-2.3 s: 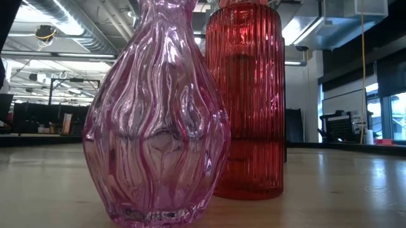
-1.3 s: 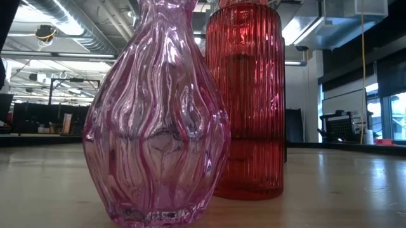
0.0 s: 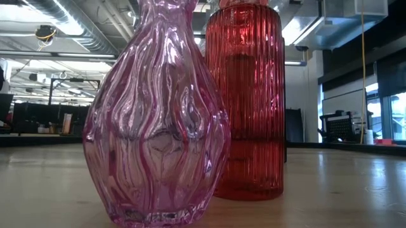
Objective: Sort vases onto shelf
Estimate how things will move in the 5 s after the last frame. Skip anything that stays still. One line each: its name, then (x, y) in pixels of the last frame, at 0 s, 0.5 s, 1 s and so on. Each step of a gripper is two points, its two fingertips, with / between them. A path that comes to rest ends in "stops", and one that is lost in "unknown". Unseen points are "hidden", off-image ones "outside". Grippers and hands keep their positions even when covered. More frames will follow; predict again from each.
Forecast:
clear patterned glass vase: (255, 3) (241, 8) (229, 13) (221, 20) (215, 23) (212, 27) (211, 29) stops
robot's right gripper: outside (259, 0)/(260, 6) (251, 20)/(253, 25) (253, 22)/(255, 27) (252, 26)/(254, 31) (248, 27)/(252, 34) (248, 28)/(253, 37) (249, 15)/(256, 29) outside/(279, 9) outside outside

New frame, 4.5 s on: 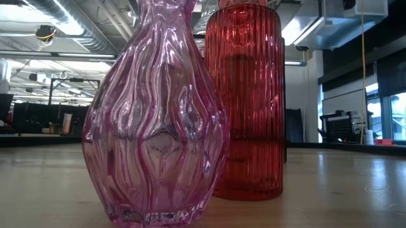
pink wavy glass vase: (158, 114) (158, 114) (158, 114) (164, 115) (181, 115) (205, 115) (217, 114) (180, 109) (108, 68) (110, 40) (143, 43)
red ribbed glass vase: (244, 99) (244, 99) (244, 99) (244, 99) (247, 99) (253, 99) (257, 100) (260, 100) stops
robot's left gripper: outside outside outside outside (101, 72)/(90, 11) (179, 90)/(194, 28) (221, 66)/(251, 6) (206, 49)/outside (111, 58)/(116, 43) (116, 29)/(124, 24) (145, 34)/(150, 30)

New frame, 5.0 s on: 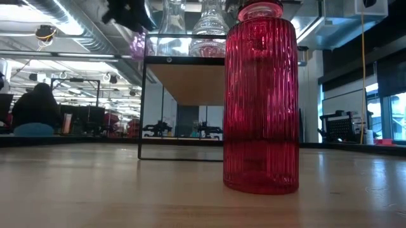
pink wavy glass vase: (143, 43) (176, 45) (185, 46) (193, 47) (200, 48) stops
robot's left gripper: (145, 34)/(150, 30) (172, 50)/(175, 46) (187, 59)/(190, 55) (192, 64)/(195, 61) (192, 64)/(195, 61) (193, 64)/(195, 60) (192, 64)/(195, 60) (195, 61)/(198, 56) (195, 61)/(200, 54) (188, 46)/(194, 39) (156, 13)/(160, 0)
robot's right gripper: outside outside outside/(311, 2) stops

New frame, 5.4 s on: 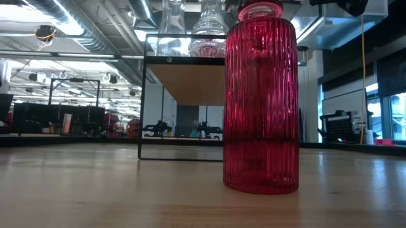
red ribbed glass vase: (261, 100) (261, 100) (261, 100) (256, 100) (245, 99) (234, 99) (227, 98) (227, 95) (224, 90) (178, 74) (127, 29)
robot's left gripper: outside outside outside outside (163, 87)/(188, 28) (186, 92)/(210, 55) (194, 93)/(226, 43) (200, 90)/(237, 40) (210, 94)/(237, 61) (180, 79)/(206, 38) (96, 15)/outside
robot's right gripper: outside/(311, 4) outside/(344, 3) outside/(390, 18) (295, 43)/(295, 44) (285, 87)/(285, 87) (272, 79)/(272, 79) (259, 79)/(259, 79) (258, 83)/(258, 83) (258, 79)/(258, 80) (259, 81)/(259, 81) (282, 74)/(282, 74)

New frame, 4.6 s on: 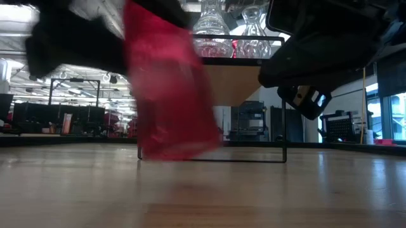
red ribbed glass vase: (166, 71) (117, 18) (100, 8) (105, 11) (134, 21) (159, 28) (172, 33) (177, 36) (177, 38) stops
robot's left gripper: (160, 74)/(184, 32) (97, 6)/outside outside outside (135, 19)/(140, 7) (160, 41)/(165, 32) (171, 46)/(176, 37) (179, 54)/(182, 46) (181, 52)/(184, 42) (180, 53)/(184, 43) (182, 61)/(187, 52)
robot's right gripper: (262, 81)/(262, 81) (286, 61)/(286, 61) outside (293, 6)/(293, 6) (293, 2)/(293, 2) outside (305, 0)/(305, 0) (306, 2)/(306, 2) stops

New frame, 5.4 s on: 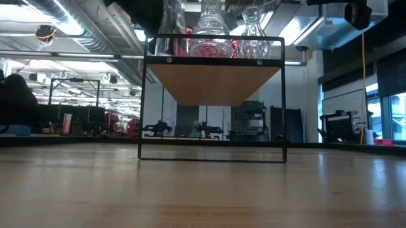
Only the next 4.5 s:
robot's left gripper: (182, 60)/(186, 50) (181, 62)/(185, 51) (182, 61)/(185, 49) (181, 56)/(185, 43) (181, 56)/(184, 42) (179, 58)/(183, 41) (163, 26)/(166, 5) outside outside (88, 23)/(88, 23)
robot's right gripper: (308, 3)/(308, 3) (308, 2)/(308, 2) (308, 2)/(308, 2) (308, 2)/(308, 2) (308, 2)/(308, 2) (308, 0)/(308, 0) outside outside (328, 7)/(328, 7) (339, 20)/(339, 20)

